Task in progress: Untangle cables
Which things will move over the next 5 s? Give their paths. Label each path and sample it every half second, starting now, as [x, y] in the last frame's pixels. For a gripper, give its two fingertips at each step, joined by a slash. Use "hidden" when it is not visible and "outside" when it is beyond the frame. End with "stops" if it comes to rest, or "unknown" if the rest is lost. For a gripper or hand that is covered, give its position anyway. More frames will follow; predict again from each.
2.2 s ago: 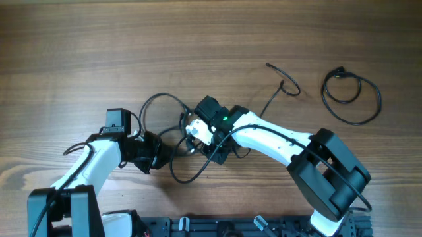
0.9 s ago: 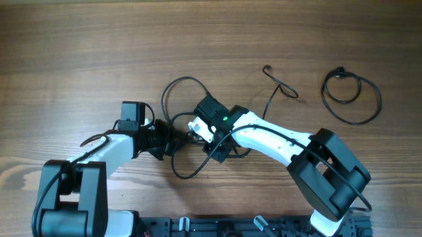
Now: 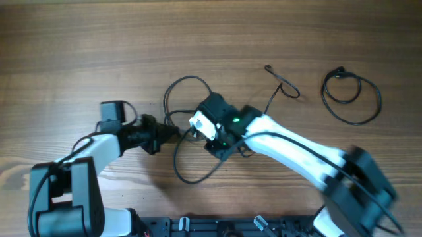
thick black looped cable: [191, 113] [157, 116] [152, 118] [198, 119] [201, 118] [199, 119] [210, 116] [230, 111] [262, 106] [295, 114] [314, 118]
thin black cable: [261, 114] [298, 103] [310, 100] [322, 83] [310, 93] stops
small coiled black cable: [350, 94] [350, 94] [350, 94] [355, 93] [355, 93] [355, 93] [355, 93] [355, 93] [356, 93] [358, 92] [359, 92]
robot's left gripper: [178, 129]/[178, 129] [134, 130]/[134, 130] [135, 144]/[135, 142] [178, 136]/[179, 135] [181, 136]/[194, 118] [165, 145]/[180, 125] [116, 154]/[137, 129] [106, 158]/[124, 132] stops
robot's right gripper: [214, 146]/[214, 146] [269, 107]/[270, 106] [281, 104]/[282, 104] [289, 102]/[302, 104] [240, 103]/[258, 100] [204, 112]/[227, 108] [168, 136]/[186, 125] [190, 127]/[191, 126] [262, 89]/[262, 89] [307, 88]/[315, 89] [281, 89]/[314, 93]

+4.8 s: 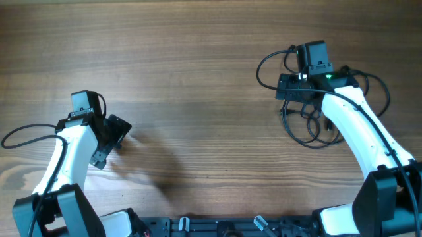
robot's right gripper: [284, 89]/[316, 93] [281, 89]/[313, 93] [280, 88]/[313, 93] [290, 73]/[325, 79] [324, 73]/[366, 80] [340, 123]/[382, 128] [336, 128]/[382, 116] [309, 131]/[354, 117] [285, 127]/[319, 117] stops

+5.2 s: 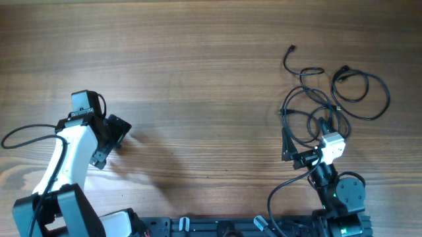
robot's left gripper: [105, 158]/[124, 132] [97, 145]/[116, 117] [86, 138]/[104, 109] [112, 145]/[135, 123] [116, 164]/[139, 144] [89, 121]/[110, 119] [97, 116]/[118, 121] [114, 130]/[137, 120] [116, 125]/[151, 126] stops

